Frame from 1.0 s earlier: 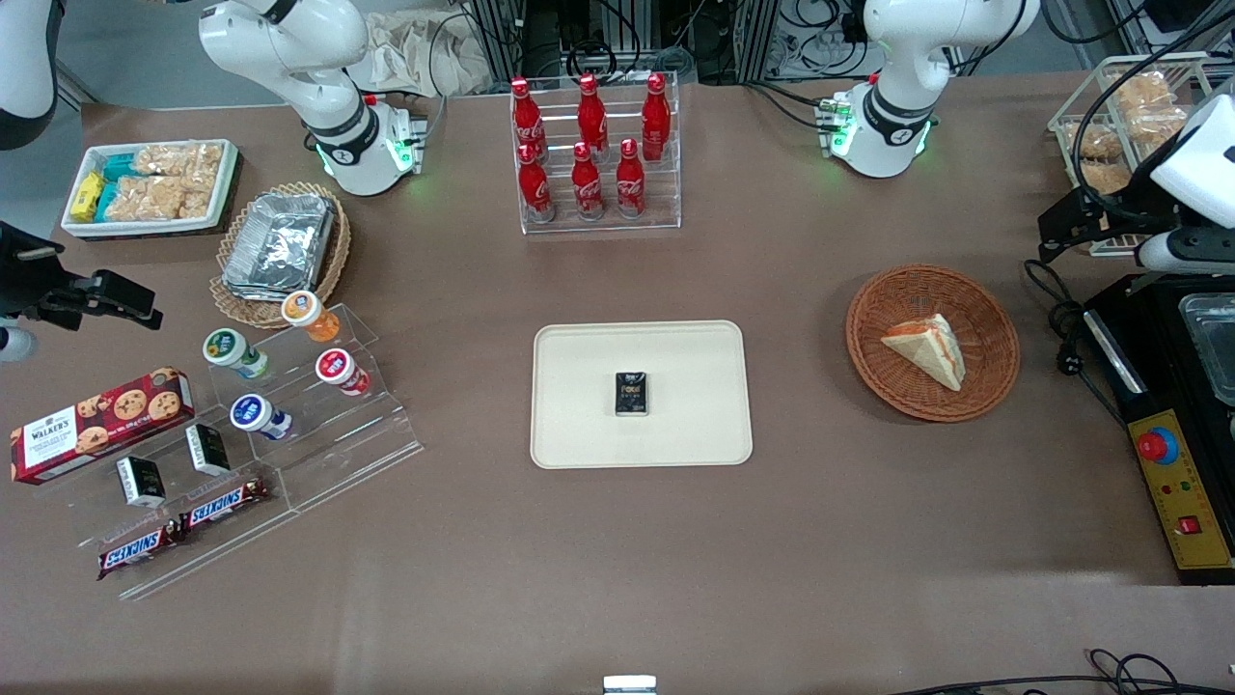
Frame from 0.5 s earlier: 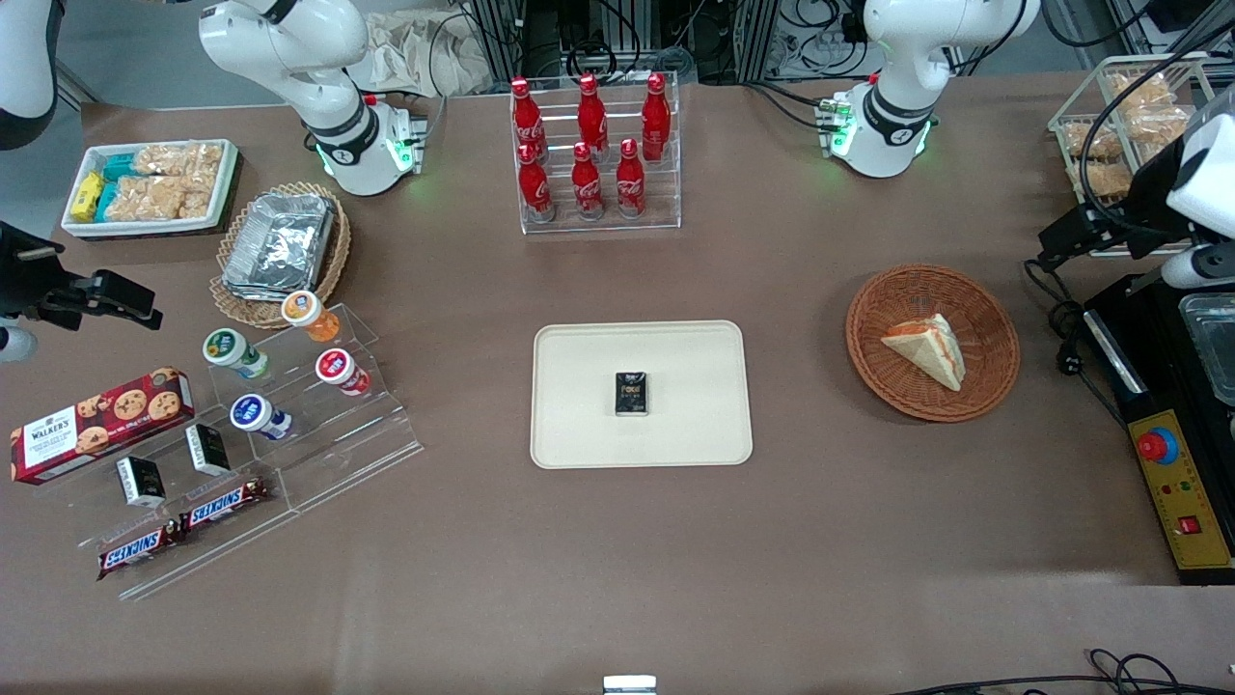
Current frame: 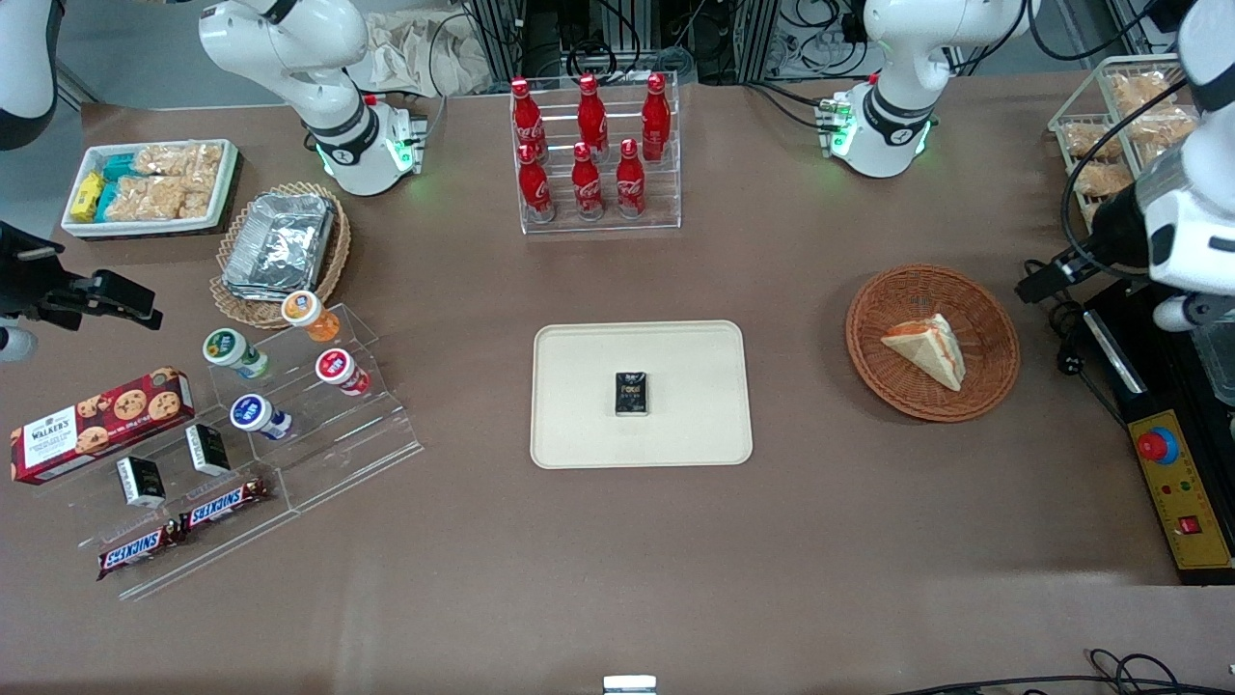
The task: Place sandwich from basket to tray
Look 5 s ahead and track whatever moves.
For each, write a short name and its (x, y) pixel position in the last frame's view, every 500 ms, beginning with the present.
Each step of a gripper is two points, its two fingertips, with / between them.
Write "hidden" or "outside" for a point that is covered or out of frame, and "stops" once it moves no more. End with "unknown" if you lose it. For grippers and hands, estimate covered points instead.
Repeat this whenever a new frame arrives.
triangular sandwich: (930, 347) (930, 347) (930, 347) (930, 347) (930, 347) (933, 348) (955, 353) (1008, 328) (968, 309) (845, 337) (757, 391)
gripper: (1024, 296)/(1084, 260) (975, 334)/(1014, 291) (949, 350)/(976, 305) (929, 359)/(953, 316) (924, 353)/(945, 313) (926, 349)/(935, 332) (949, 339)/(956, 331) (1010, 309)/(1021, 302) (965, 275)/(981, 270) (831, 299)/(847, 296) (745, 354)/(758, 352)

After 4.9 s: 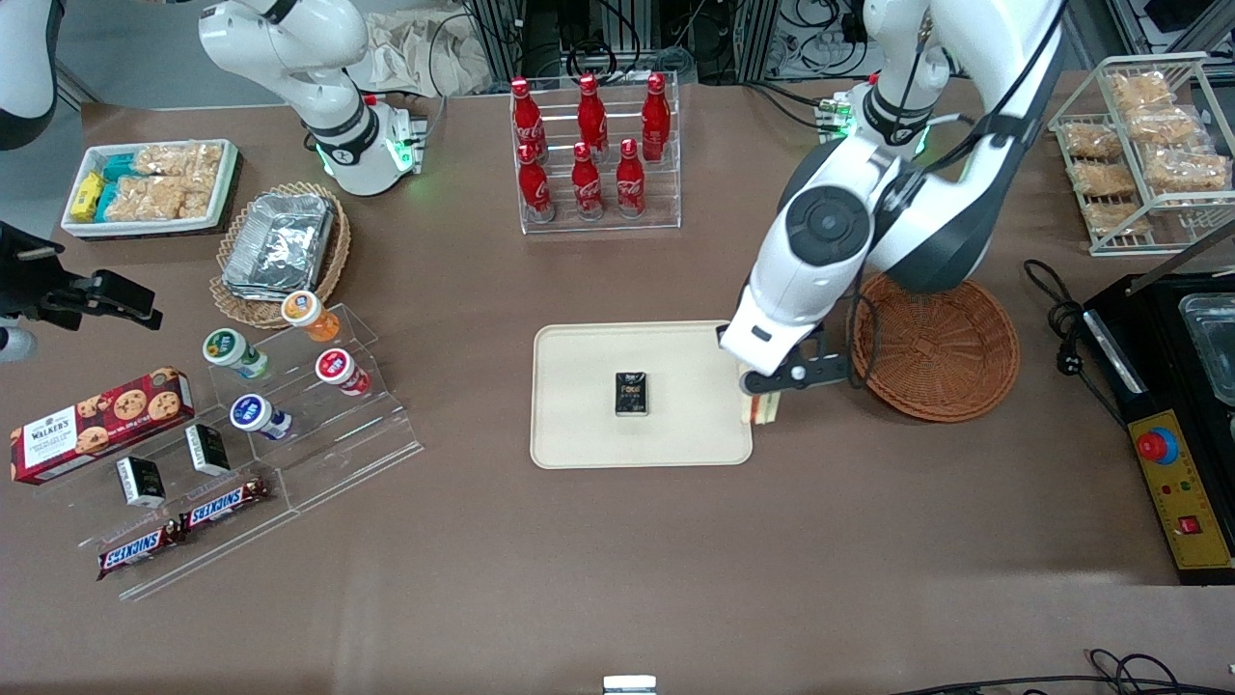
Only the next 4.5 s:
triangular sandwich: (760, 390) (739, 399) (718, 407) stops
gripper: (751, 350)/(764, 348) (721, 373)/(734, 371) (709, 381)/(721, 380) (710, 387)/(722, 386) (695, 390)/(739, 387) (693, 398)/(747, 390) (740, 390)/(799, 366) (819, 339)/(881, 304) (1018, 269)/(1101, 261) (1065, 237)/(1153, 249)

